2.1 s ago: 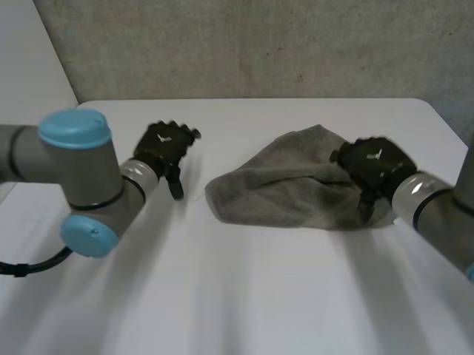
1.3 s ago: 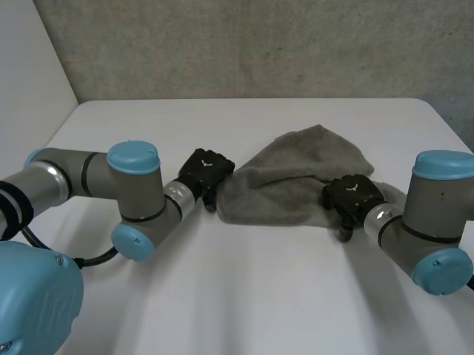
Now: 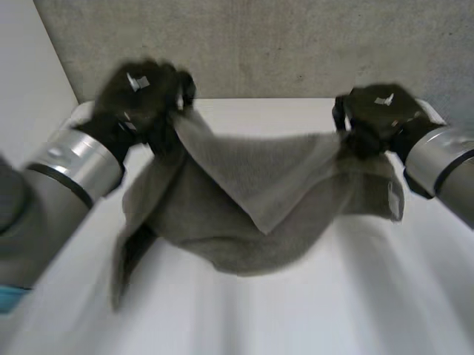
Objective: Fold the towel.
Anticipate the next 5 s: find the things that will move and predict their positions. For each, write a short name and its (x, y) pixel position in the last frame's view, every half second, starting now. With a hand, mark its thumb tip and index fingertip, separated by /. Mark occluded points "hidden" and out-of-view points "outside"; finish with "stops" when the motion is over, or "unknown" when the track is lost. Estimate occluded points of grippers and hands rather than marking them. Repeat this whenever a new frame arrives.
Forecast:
gray towel: (256, 201) (244, 229) stops
left hand: (169, 146)/(187, 108) (220, 224)/(247, 157) (145, 285)/(164, 221) (149, 286)/(166, 232) (155, 282)/(169, 236) (152, 295)/(171, 236) (146, 290)/(166, 232) (145, 280)/(163, 231) (145, 271)/(162, 231) (145, 262)/(161, 231) (137, 300)/(164, 232)
right hand: (353, 151)/(341, 130) (373, 199)/(350, 148) (357, 226)/(327, 181) (329, 250)/(308, 212) (313, 251)/(299, 221) (313, 250)/(300, 221) (312, 252)/(299, 222) stops

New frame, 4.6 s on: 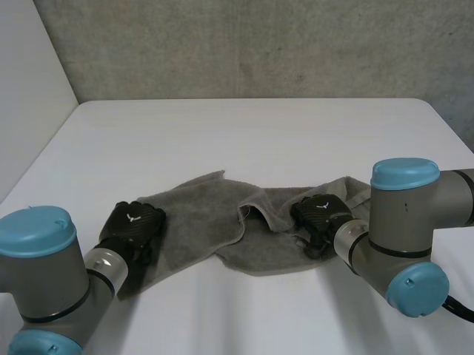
gray towel: (244, 228) (244, 228) (244, 228) (245, 227) (249, 224) (258, 207) (268, 170) (272, 97) (256, 141) (256, 197) (252, 204)
left hand: (145, 260)/(161, 231) (135, 298)/(163, 232) (127, 291)/(156, 233) (124, 282)/(149, 241) (113, 266)/(136, 226) (93, 206)/(110, 172) (78, 124)/(90, 98) (102, 50)/(113, 29) (121, 148)/(130, 127) (113, 225)/(127, 201) (134, 266)/(158, 222)
right hand: (311, 254)/(297, 224) (311, 255)/(297, 224) (311, 255)/(297, 224) (311, 255)/(297, 225) (311, 252)/(298, 224) (370, 187)/(353, 162) (428, 123)/(407, 101) outside (367, 142)/(345, 111) (376, 237)/(350, 206) (378, 250)/(350, 216)

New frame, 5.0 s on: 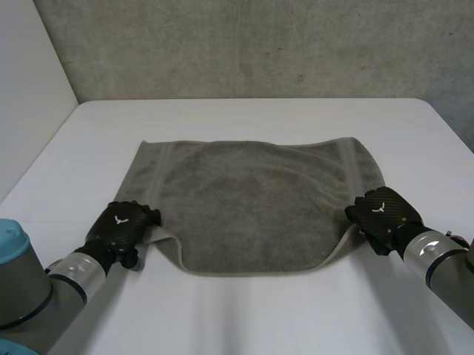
gray towel: (252, 204) (252, 204) (252, 204) (252, 203) (255, 193) (262, 162) (258, 123) (252, 147) (246, 189) (255, 194) (263, 199)
left hand: (134, 266)/(158, 222) (150, 248)/(170, 205) (141, 256)/(165, 216) (138, 256)/(162, 216) (125, 243)/(146, 203) (97, 182)/(117, 141) (93, 99)/(111, 60) (99, 149)/(118, 113) (108, 232)/(128, 198) (125, 216)/(145, 174) (141, 199)/(161, 150)
right hand: (378, 250)/(350, 216) (382, 246)/(362, 209) (390, 255)/(361, 210) (373, 267)/(350, 213) (396, 239)/(373, 199) (429, 161)/(407, 121) (438, 69)/(415, 36) (423, 124)/(396, 90) (403, 215)/(370, 179) (393, 202)/(364, 163) (384, 188)/(357, 147)

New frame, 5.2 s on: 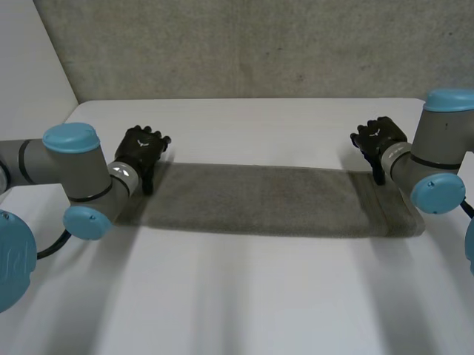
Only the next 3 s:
gray towel: (267, 201) (286, 205) (306, 208) (326, 212) (304, 211) (283, 211) (265, 211)
left hand: (148, 192)/(168, 141) (146, 205)/(164, 146) (145, 217)/(161, 152) (143, 229)/(157, 158) (149, 226)/(163, 154) (154, 222)/(169, 150) (159, 219)/(174, 146)
right hand: (380, 183)/(354, 141) outside outside outside outside outside (315, 198)/(295, 160)

